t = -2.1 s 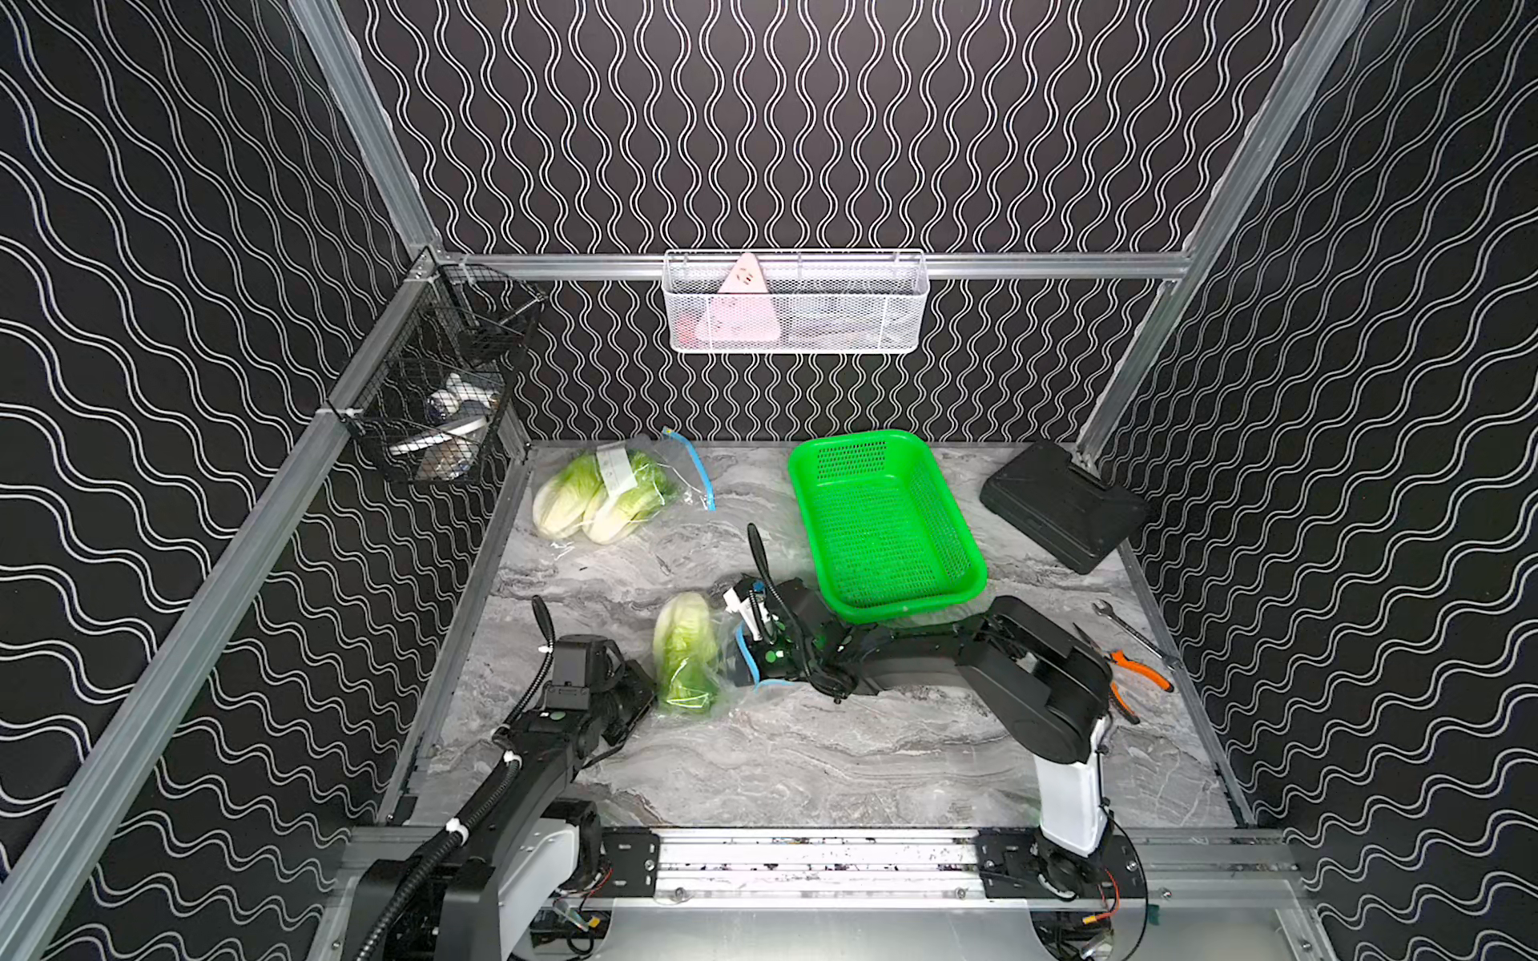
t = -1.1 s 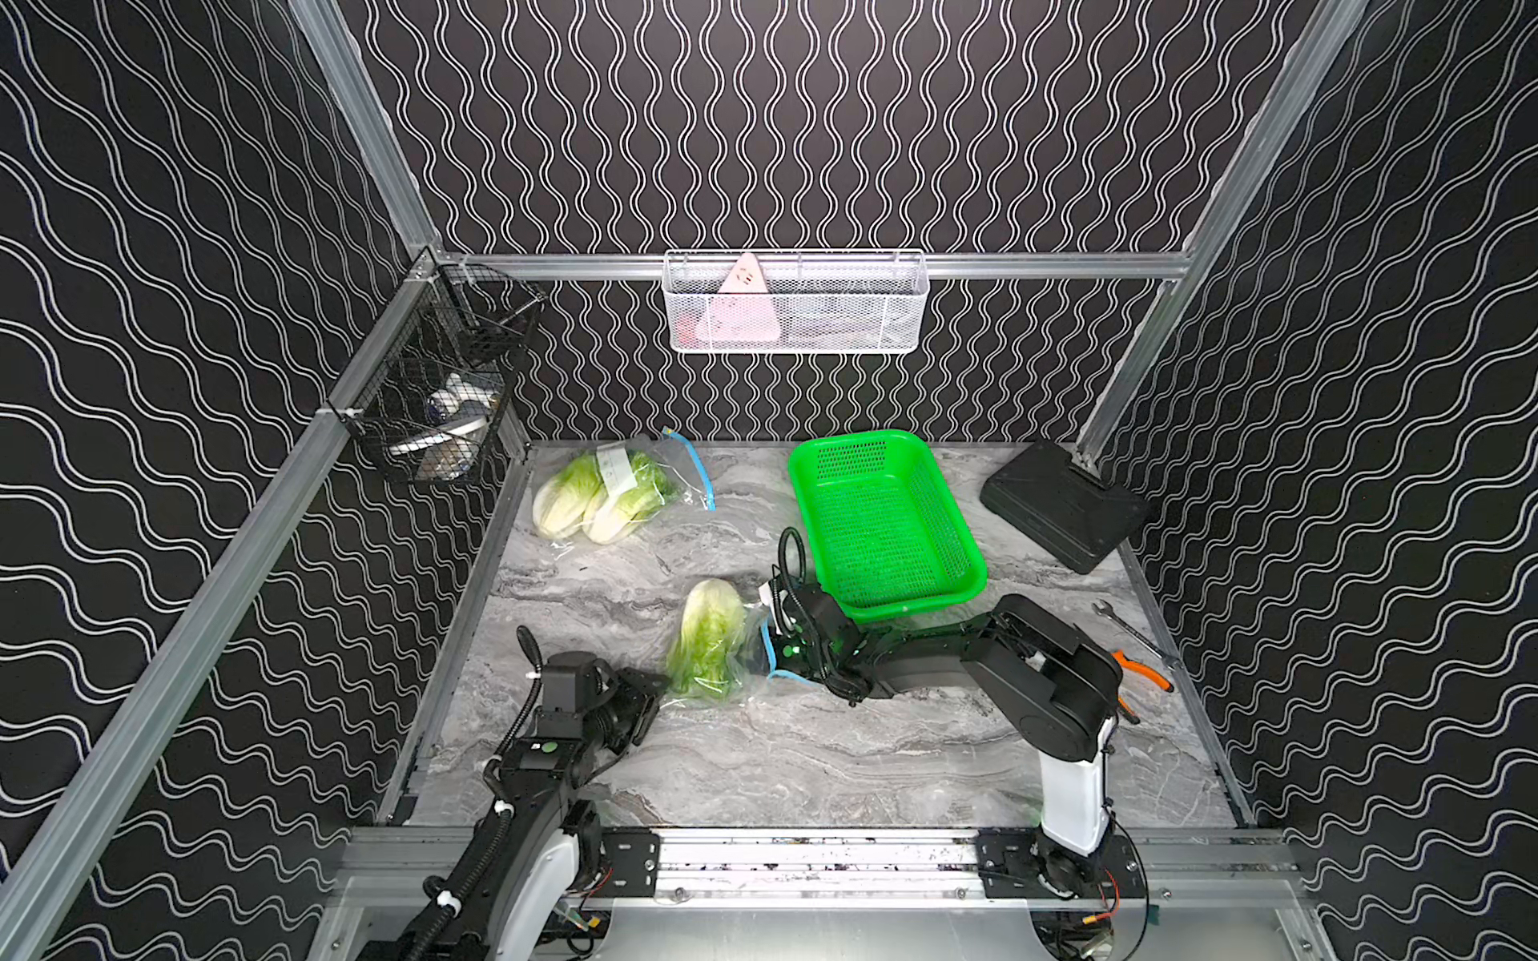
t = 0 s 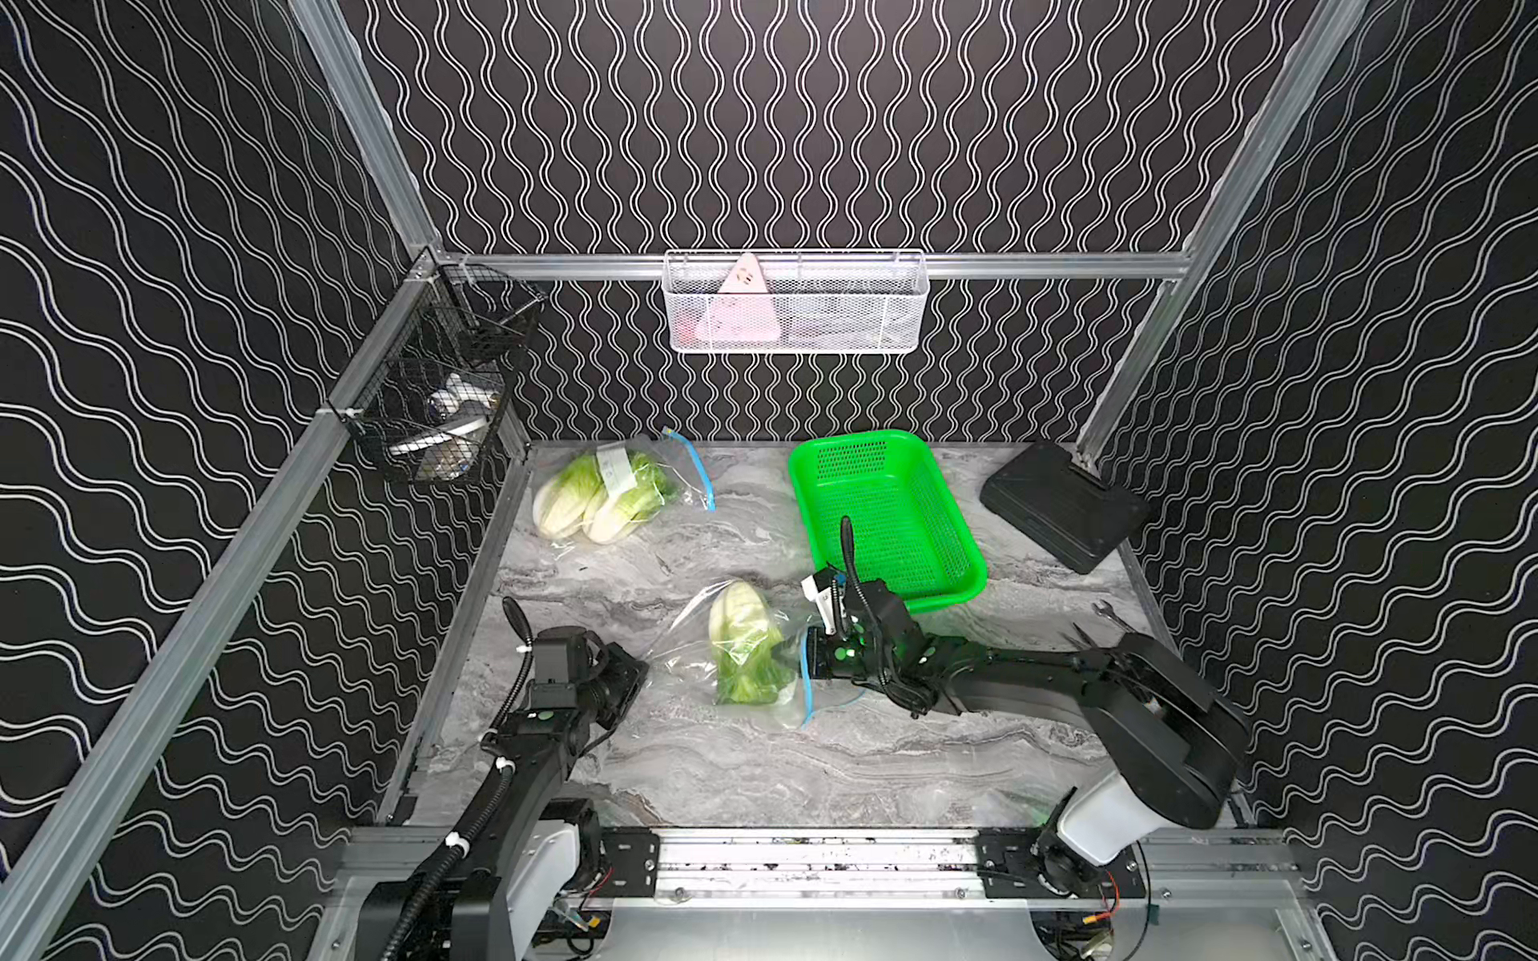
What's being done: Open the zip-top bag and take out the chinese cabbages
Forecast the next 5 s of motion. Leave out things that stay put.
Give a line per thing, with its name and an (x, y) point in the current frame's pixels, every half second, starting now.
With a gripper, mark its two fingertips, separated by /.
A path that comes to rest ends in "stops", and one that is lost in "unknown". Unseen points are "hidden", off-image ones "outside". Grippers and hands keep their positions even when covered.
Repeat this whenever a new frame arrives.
chinese cabbage: (747, 644) (759, 661) (735, 658) (755, 662) (807, 658) (832, 646) (872, 594) (876, 508) (865, 482) stops
clear zip-top bag with blue seal: (733, 646) (745, 656) (716, 651) (726, 654) (739, 657) (713, 647) (696, 616) (701, 620) stops
robot's left gripper: (646, 664)/(646, 664) (639, 655)/(639, 655) (642, 659)/(642, 659) (639, 665)/(639, 665) (627, 654)/(627, 654) (607, 644)/(607, 644) (579, 628)/(579, 628) (588, 635)/(588, 635) (593, 637)/(593, 637) (593, 637)/(593, 637) (565, 643)/(587, 590)
robot's right gripper: (775, 651)/(776, 651) (780, 659)/(795, 658) (743, 669)/(773, 665) (769, 666)/(771, 666) (828, 664)/(830, 664) (856, 652)/(858, 652) (897, 625)/(898, 625) (891, 491)/(893, 492) (873, 487)/(875, 489) (867, 476)/(889, 504) (898, 494)/(929, 516)

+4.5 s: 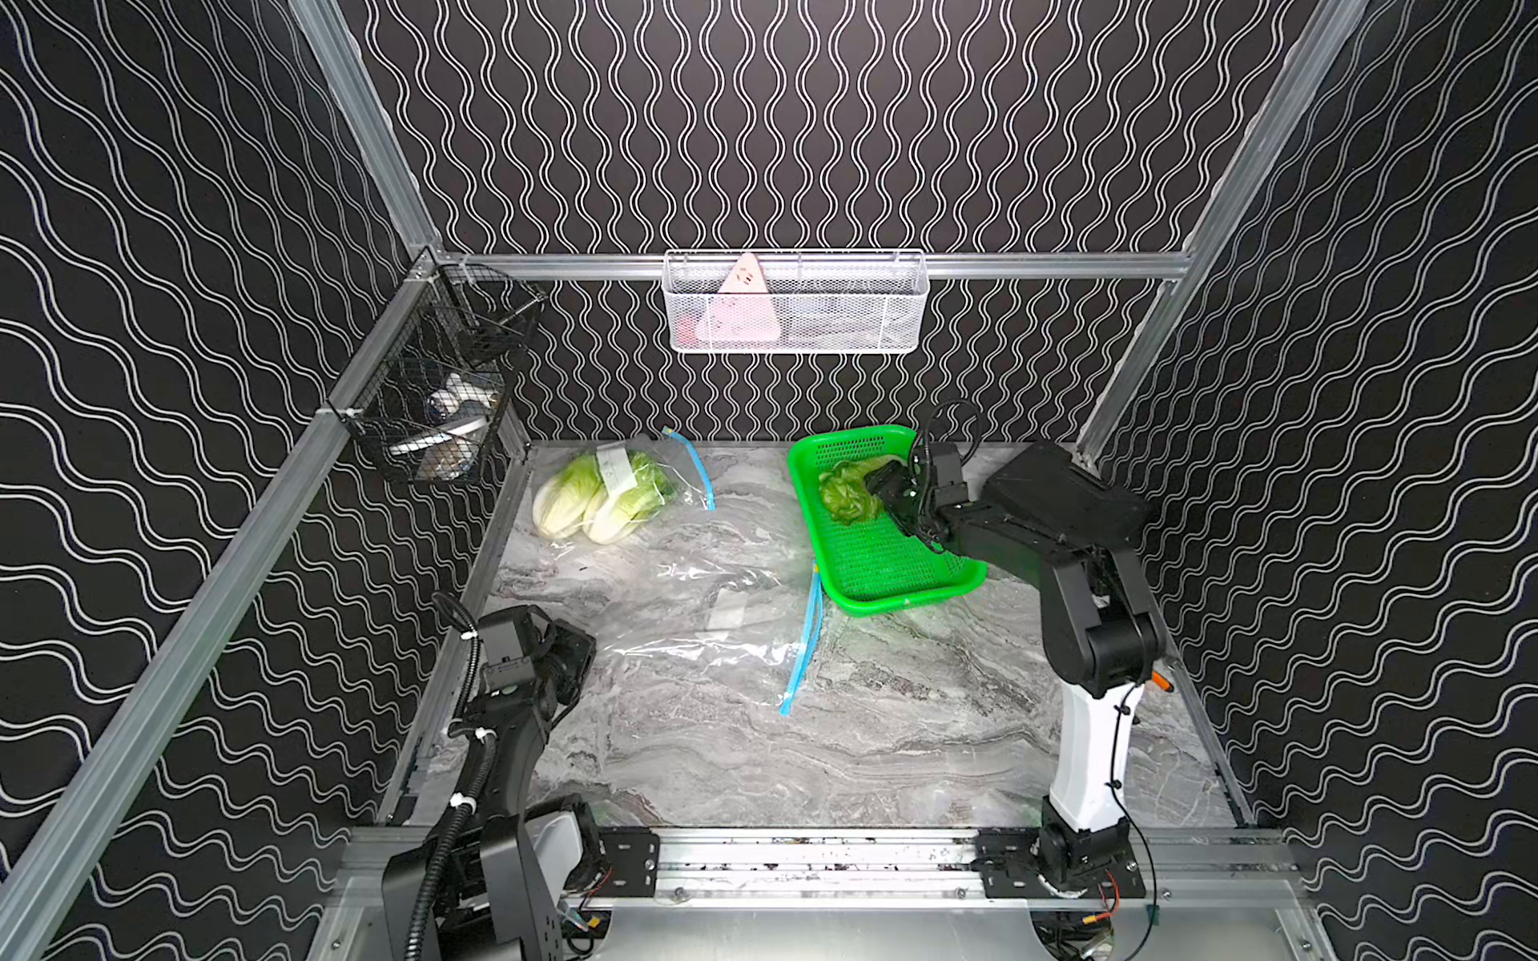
chinese cabbage: (627, 500) (627, 500) (627, 500) (627, 500) (627, 500) (627, 500) (627, 498) (628, 496) (646, 490) (675, 478) (660, 494)
chinese cabbage: (570, 497) (570, 497) (570, 497) (570, 497) (570, 497) (570, 497) (570, 497) (570, 497) hidden (651, 477) (638, 491)
clear zip-top bag with blue seal: (625, 490) (625, 490) (625, 490) (625, 490) (625, 490) (625, 490) (621, 488) (624, 485) (642, 471) (669, 449) (660, 460)
robot's left gripper: (593, 637)/(593, 637) (565, 643)/(587, 590) (629, 583)/(676, 551) (709, 610)/(757, 587) (610, 593)/(654, 557) (683, 462)/(735, 468) (683, 463)/(708, 477) (673, 485)/(674, 485) (657, 448)/(658, 448) (630, 359)/(630, 359) (649, 433)/(649, 433)
robot's right gripper: (867, 476)/(889, 504) (897, 494)/(929, 516) (898, 514)/(936, 527) (904, 522)/(942, 533) (900, 530)/(938, 540) (901, 537)/(938, 547) (901, 540)/(937, 551) (900, 541)/(935, 552) (889, 549)/(922, 558) (875, 556)/(906, 561) (877, 556)/(907, 559)

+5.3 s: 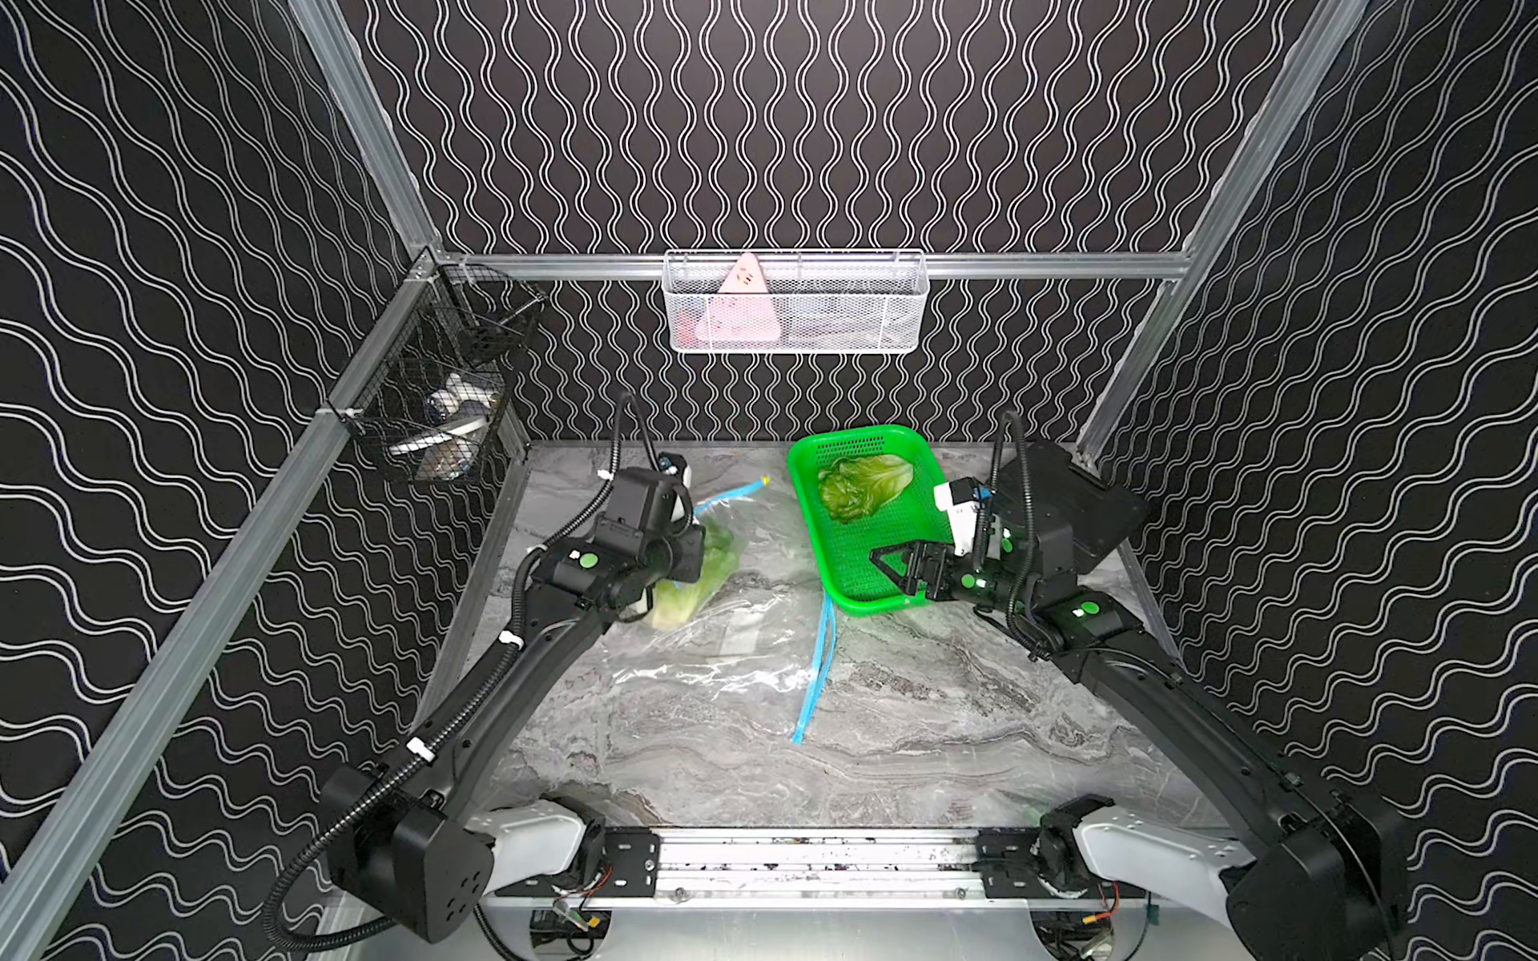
clear zip-top bag with blue seal: (719, 653) (719, 653) (719, 658) (719, 658) (719, 658) (719, 658) (725, 661) (732, 674) (737, 691) stops
chinese cabbage: (697, 569) (721, 625) (721, 634) (721, 634) (721, 634) (721, 633) (727, 606) (769, 609) (827, 632) (840, 641) (841, 647)
chinese cabbage: (670, 565) (697, 603) (697, 610) (697, 610) (697, 610) (697, 610) (700, 601) (729, 621) (770, 658) stops
clear zip-top bag with blue seal: (692, 553) (726, 617) (728, 625) (728, 625) (728, 625) (727, 623) (727, 605) (762, 608) (814, 626) (827, 635) (831, 642)
robot's left gripper: (686, 535)/(686, 535) (720, 565)/(743, 570) (701, 560)/(753, 580) (691, 552)/(749, 582) (695, 547)/(753, 577) (700, 548)/(755, 584) (699, 551)/(751, 594) (677, 512)/(737, 558) (727, 543)/(767, 610) (801, 559)/(811, 606) (809, 589)/(809, 591)
robot's right gripper: (872, 555)/(902, 557) (799, 551)/(831, 567) (817, 562)/(847, 578) (803, 593)/(816, 601) (818, 593)/(839, 609) (800, 587)/(807, 593) (788, 569)/(788, 569) (750, 494)/(751, 494) (822, 552)/(822, 551) (830, 584)/(830, 583) (836, 600)/(835, 590)

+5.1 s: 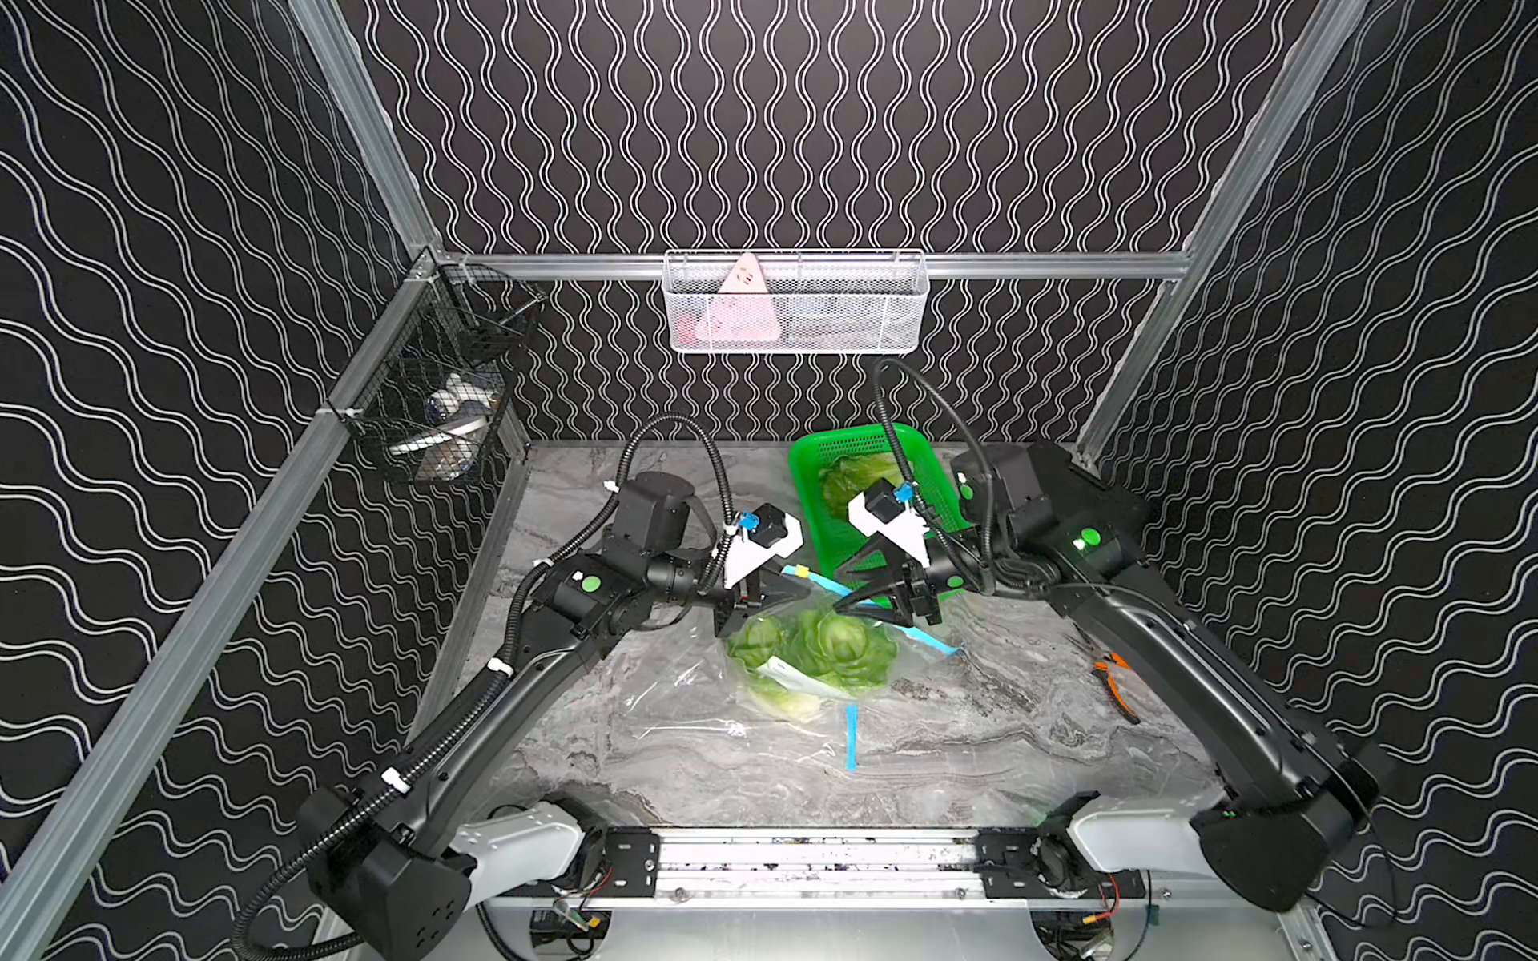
clear zip-top bag with blue seal: (738, 697) (738, 697) (738, 697) (738, 697) (738, 697) (726, 682) (722, 676) stops
chinese cabbage: (841, 649) (843, 646) (843, 646) (840, 643) (829, 628) (802, 614) (786, 605) stops
chinese cabbage: (771, 668) (773, 668) (774, 668) (771, 668) (763, 666) (744, 648) (731, 637) (734, 640) (726, 632) stops
clear zip-top bag with blue seal: (831, 644) (830, 644) (829, 644) (825, 641) (807, 634) (785, 615) (778, 607) stops
robot's left gripper: (807, 590)/(807, 591) (805, 592)/(805, 592) (804, 591)/(804, 591) (801, 590)/(801, 590) (787, 575)/(787, 575) (748, 541)/(748, 541) (735, 530)/(735, 530) (736, 531)/(736, 531) (749, 537)/(749, 537) stops
robot's right gripper: (835, 608)/(835, 578) (792, 577)/(795, 545) (790, 581)/(792, 556) (793, 573)/(793, 569) (819, 564)/(820, 560) (876, 571)/(877, 567) (897, 582)/(899, 579) (906, 582)/(908, 579) (862, 597)/(865, 587) (854, 550)/(862, 532) (819, 555)/(830, 536)

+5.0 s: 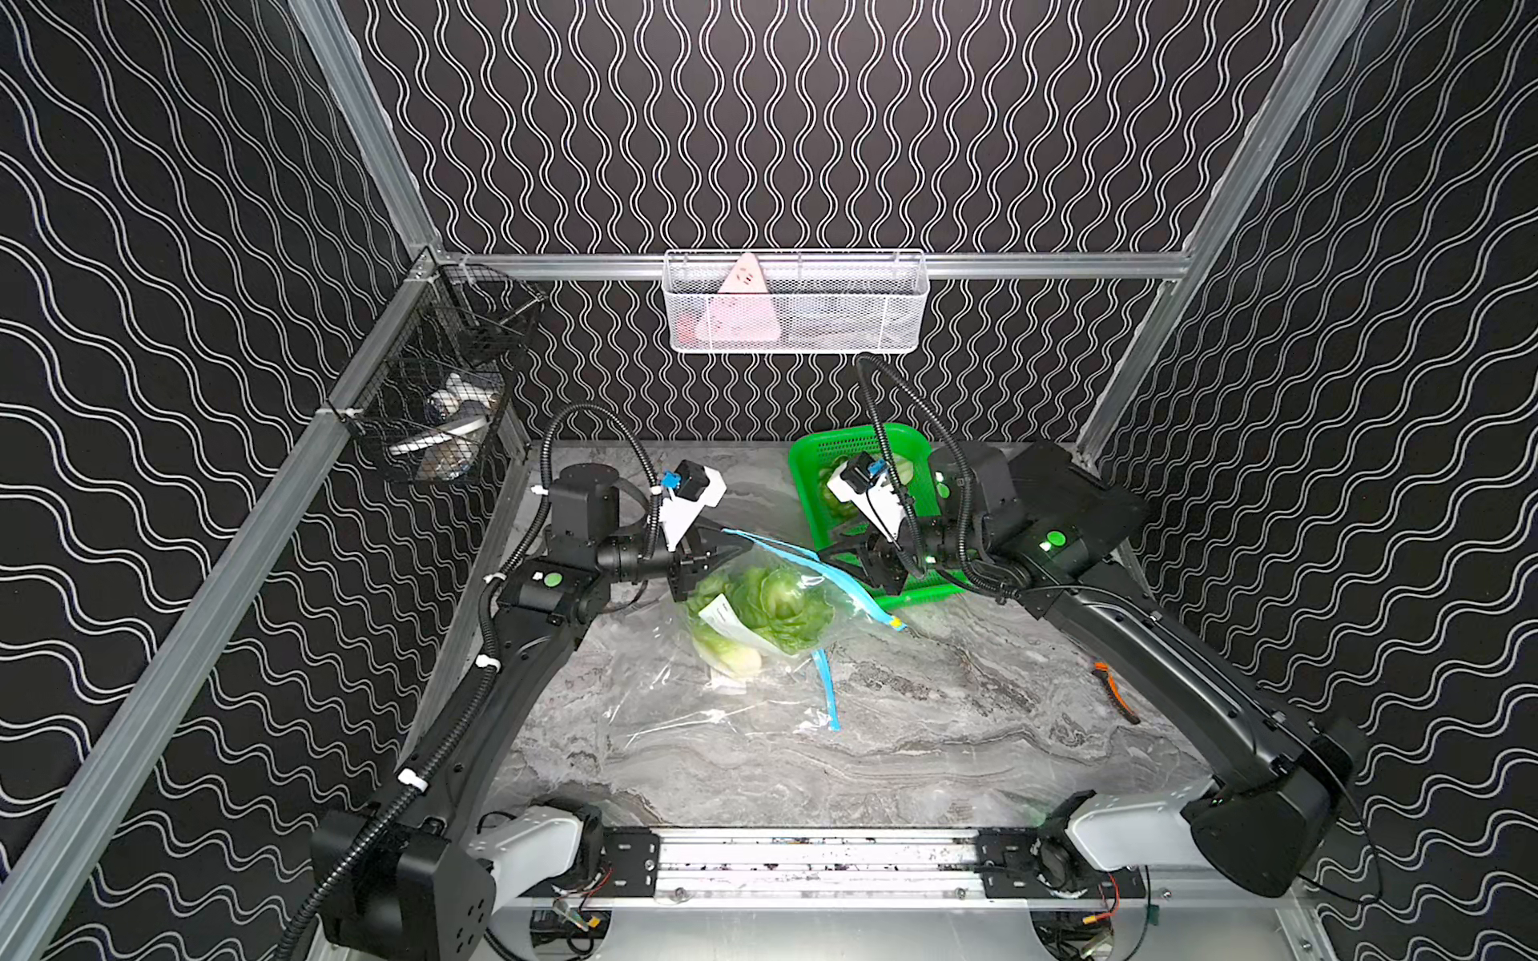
chinese cabbage: (781, 608) (782, 605) (786, 606) (794, 609) (801, 607) (811, 608) (817, 613) (819, 617) (813, 611) (784, 620) (786, 658)
chinese cabbage: (723, 629) (720, 629) (721, 630) (732, 623) (739, 616) (744, 612) (747, 611) (745, 614) (743, 598) (709, 596) (716, 637)
clear zip-top bag with blue seal: (774, 605) (771, 605) (774, 603) (783, 595) (792, 587) (802, 583) (810, 585) (812, 590) (810, 582) (781, 596) (786, 629)
robot's left gripper: (750, 542)/(750, 542) (750, 544)/(750, 544) (751, 546)/(751, 546) (744, 525)/(753, 542) (707, 484)/(749, 519) (641, 535)/(700, 541) (653, 612)/(699, 593) (705, 599)/(725, 583) (718, 570)/(719, 569) (688, 565)/(688, 565) (690, 603)/(690, 603)
robot's right gripper: (819, 555)/(830, 536) (825, 547)/(838, 529) (815, 575)/(826, 548) (803, 592)/(805, 581) (829, 541)/(830, 540) (862, 539)/(863, 539) (882, 546)/(883, 546) (888, 555)/(889, 555) (886, 556)/(887, 556) (869, 585)/(869, 585) (889, 609)/(889, 610)

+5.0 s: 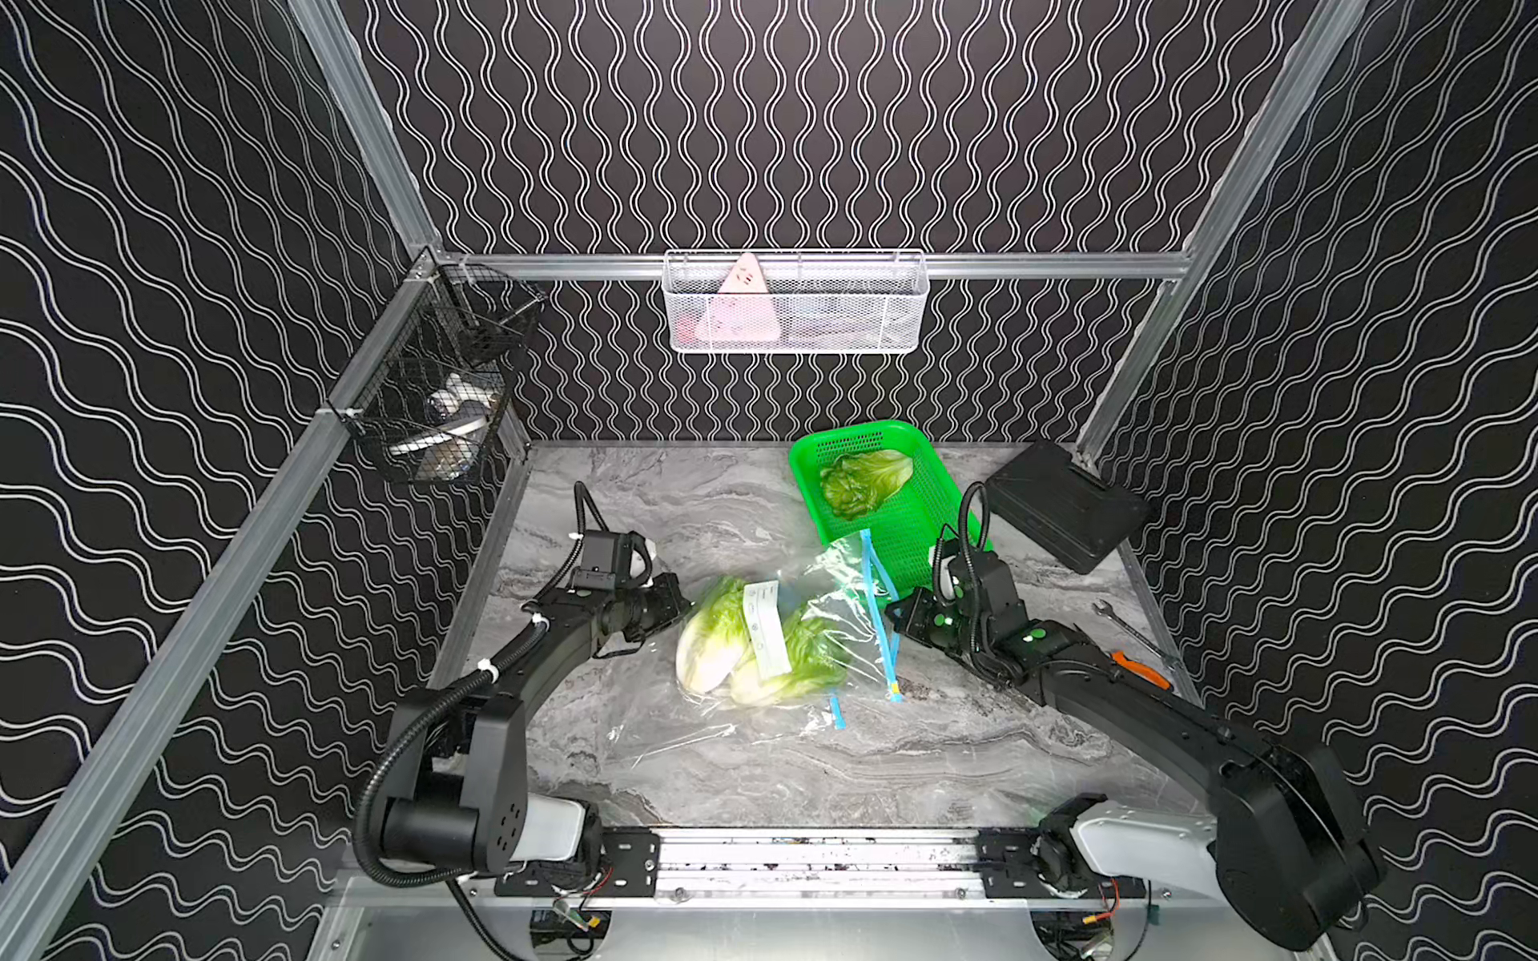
chinese cabbage: (786, 658) (788, 656) (788, 656) (788, 658) (788, 660) (798, 651) (814, 635) (831, 605) (855, 579) (821, 589) (795, 598)
robot's right gripper: (889, 609)/(889, 610) (928, 565)/(941, 570) (889, 587)/(890, 587) (847, 604)/(857, 610) (809, 653)/(826, 653) (829, 648)/(829, 648) (860, 628)/(860, 628) (870, 605)/(871, 605) (916, 572)/(917, 572) (849, 555)/(849, 554) (812, 586)/(820, 584)

